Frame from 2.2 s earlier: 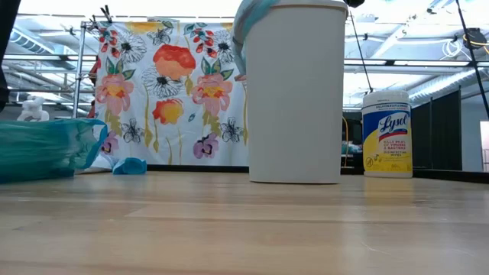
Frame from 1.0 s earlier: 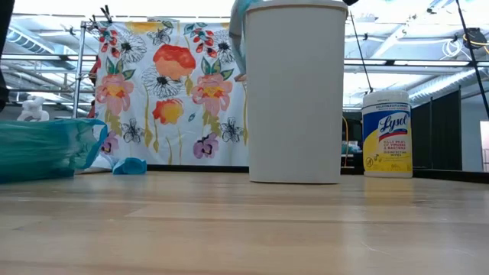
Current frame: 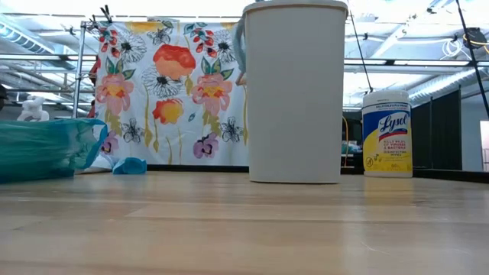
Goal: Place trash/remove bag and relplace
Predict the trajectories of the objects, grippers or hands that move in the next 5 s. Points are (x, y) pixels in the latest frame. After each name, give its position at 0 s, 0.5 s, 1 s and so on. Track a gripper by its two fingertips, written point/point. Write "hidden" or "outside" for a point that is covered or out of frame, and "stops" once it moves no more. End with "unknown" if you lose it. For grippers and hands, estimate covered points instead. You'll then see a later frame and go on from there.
robot's left gripper: outside outside (212, 59)/(212, 59) (222, 70)/(222, 65) (226, 72)/(226, 63) (239, 79)/(239, 70) (241, 81)/(241, 72) (233, 72)/(232, 66) (230, 93)/(229, 88) (230, 120)/(231, 112) (256, 82)/(255, 74)
robot's right gripper: (266, 27)/(266, 27) outside outside outside stops

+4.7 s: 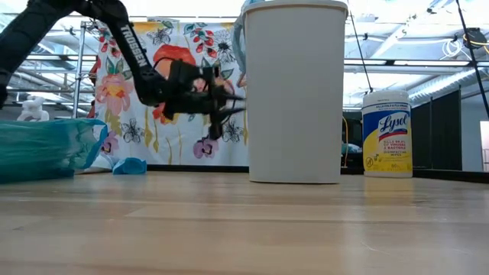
robot's left gripper: (245, 108)/(245, 99) (252, 68)/(250, 59) (242, 16)/(238, 8) (250, 4)/outside (251, 2)/outside outside outside outside stops
robot's right gripper: outside outside outside outside/(274, 0) outside/(260, 18) outside/(249, 0) outside (260, 3)/(270, 21) (255, 8)/(262, 21) outside outside

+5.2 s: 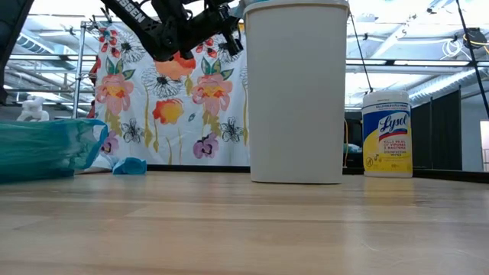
light blue bag of trash: (291, 76) (291, 76) (291, 76) (293, 76) (294, 75) (295, 73) (296, 71) (296, 68) (297, 65) hidden hidden
robot's left gripper: outside outside outside (244, 12)/(240, 4) outside outside outside outside outside outside outside

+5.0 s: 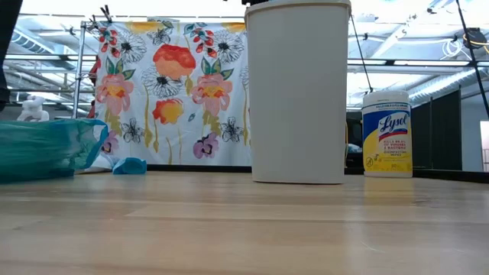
white trash bin: (298, 90) (298, 90) (298, 90) (298, 90) (298, 90) (298, 90) (298, 90) (298, 90) (296, 90) (292, 90) (287, 90)
light blue bag of trash: hidden (298, 38) hidden (332, 0) (362, 0) (428, 28) (454, 92) (451, 97) (433, 101) (417, 111) (420, 125)
robot's left gripper: outside outside outside outside outside outside outside (176, 20)/(180, 14) (183, 23)/(186, 18) (180, 26)/(183, 23) (179, 28)/(181, 24)
robot's right gripper: outside outside outside outside outside outside outside outside outside outside (392, 83)/(392, 83)

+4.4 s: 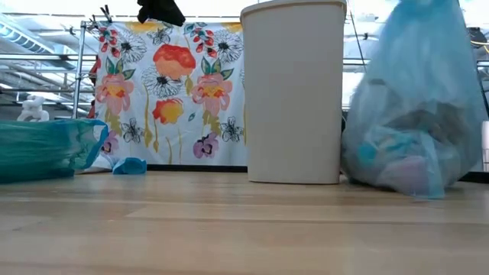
white trash bin: (293, 90) (288, 90) (282, 91) (278, 91) stops
light blue bag of trash: (416, 108) (419, 122) (422, 136) (423, 147) (421, 148) (423, 151) stops
empty teal bin liner: (34, 150) (34, 150) (34, 150) (34, 150) (34, 150) (34, 150) (34, 150) (34, 150) (34, 150) (34, 150) (65, 153)
robot's left gripper: (181, 25)/(184, 21) (179, 27)/(182, 23) (177, 30)/(179, 26) (175, 31)/(178, 27) (176, 31)/(179, 26) (178, 29)/(181, 23) (179, 28)/(182, 22) (165, 24)/(168, 19) (109, 43)/(114, 39) (48, 120)/(57, 119) (29, 164)/(36, 164)
robot's right gripper: outside (393, 63)/(393, 63) (368, 154)/(368, 154) (369, 184)/(369, 184) (346, 158)/(357, 168) (360, 141)/(372, 154) (372, 94)/(383, 105) (385, 89)/(397, 99) stops

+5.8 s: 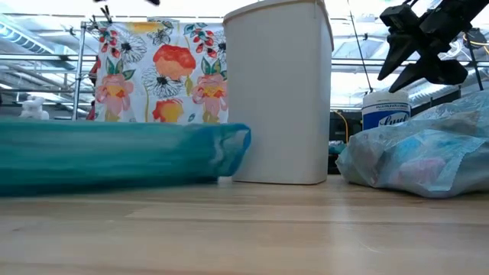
white trash bin: (278, 91) (278, 91) (278, 91) (279, 91) (285, 93) (293, 95) stops
empty teal bin liner: (113, 156) (116, 156) (116, 156) (114, 158) (104, 153) (107, 98) (160, 21) (228, 0) (260, 0) (281, 7) (300, 34)
robot's left gripper: (158, 10)/(158, 10) (165, 17)/(168, 13) (167, 64)/(183, 61) (187, 122)/(202, 118) (160, 181)/(173, 178) (172, 51)/(172, 50) outside outside outside outside outside
robot's right gripper: (379, 81)/(390, 92) (379, 79)/(389, 90) (379, 86)/(390, 97) (383, 92)/(394, 102) (383, 90)/(394, 101) (380, 89)/(391, 100) (365, 93)/(377, 104) (350, 88)/(363, 100) (346, 85)/(359, 97) (342, 83)/(355, 95) (344, 81)/(356, 93)

